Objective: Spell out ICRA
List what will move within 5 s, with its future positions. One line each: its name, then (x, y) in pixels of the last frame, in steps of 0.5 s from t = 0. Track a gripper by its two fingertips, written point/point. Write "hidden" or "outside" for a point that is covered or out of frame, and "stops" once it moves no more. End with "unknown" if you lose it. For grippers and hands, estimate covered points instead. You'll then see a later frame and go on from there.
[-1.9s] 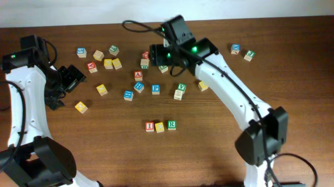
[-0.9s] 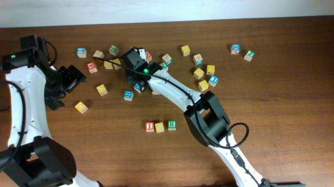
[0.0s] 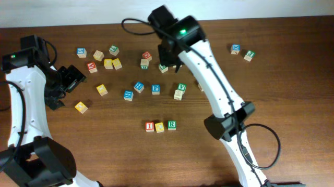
red letter A block: hidden (202, 112) (187, 124) (185, 126) (182, 125) stops
robot's left gripper: (65, 104)/(84, 83) (65, 103)/(84, 83) (65, 103)/(84, 83) (65, 103)/(84, 83) (65, 103)/(84, 83) (65, 104)/(84, 83) (64, 101)/(84, 81) (108, 112)/(126, 107) (145, 130)/(145, 130) (149, 129)/(149, 129) (150, 127)/(150, 127)
robot's right gripper: (171, 62)/(175, 61) (199, 99)/(202, 98) (186, 122)/(188, 122) (180, 124)/(187, 124) (177, 123)/(184, 122) (182, 111)/(192, 111) (218, 84)/(246, 86) (223, 105)/(239, 105) (203, 120)/(204, 120) (186, 127)/(186, 127) (185, 125)/(185, 125)

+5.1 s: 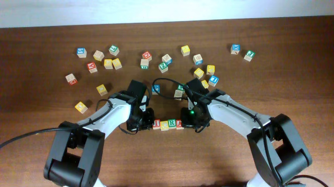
robot's left gripper: (150, 127)/(150, 127) (144, 132)/(144, 132) (165, 139)/(165, 139) (162, 133)/(162, 133) (170, 134)/(170, 134) (171, 132)/(171, 132) (158, 134)/(158, 134) (119, 125)/(119, 125) stops
robot's right gripper: (185, 126)/(185, 126) (193, 125)/(194, 125) (212, 121)/(215, 122) (213, 122)/(216, 122) (213, 124)/(218, 125) (215, 123)/(220, 124) (210, 129)/(212, 130) (185, 132)/(186, 132) (180, 133)/(181, 133) (178, 131)/(179, 131) (182, 137)/(182, 137)

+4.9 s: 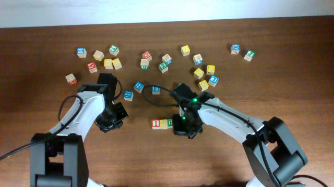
robot's left gripper: (119, 127)/(119, 127) (143, 128)/(143, 128) (148, 125)/(148, 125) (148, 126)/(148, 126) (145, 107)/(145, 107) (153, 116)/(153, 116) (153, 117)/(153, 117) (153, 119)/(153, 119) (137, 128)/(137, 128) (149, 126)/(149, 126) (149, 126)/(149, 126)
robot's right gripper: (178, 135)/(179, 135) (197, 123)/(197, 123) (182, 125)/(182, 125) (183, 126)/(183, 126) (188, 124)/(191, 124) (188, 124)/(191, 124) (188, 124)/(191, 124) (188, 124)/(191, 124) (188, 123)/(190, 124) (186, 122)/(188, 122) (184, 123)/(186, 124)

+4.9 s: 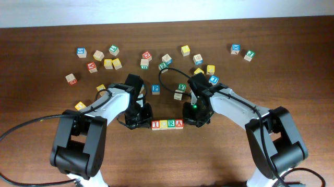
robot's left gripper: (149, 126)/(149, 126) (132, 125)/(137, 124) (90, 96)/(117, 86) (89, 96)/(117, 86) (89, 96)/(117, 86) (89, 96)/(117, 86) (89, 96)/(117, 86) (89, 96)/(117, 86) (89, 96)/(117, 86) (84, 94)/(113, 84) (70, 135)/(98, 125)
robot's right gripper: (184, 123)/(186, 123) (199, 123)/(202, 124) (231, 117)/(260, 122) (230, 117)/(260, 123) (228, 118)/(254, 115) (226, 120)/(251, 115) (224, 117)/(249, 110) (227, 115)/(253, 110) stops

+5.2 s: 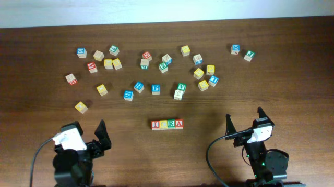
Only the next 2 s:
robot's left gripper: (71, 132)/(99, 122) (79, 118)/(108, 115) (81, 119)/(110, 117) stops

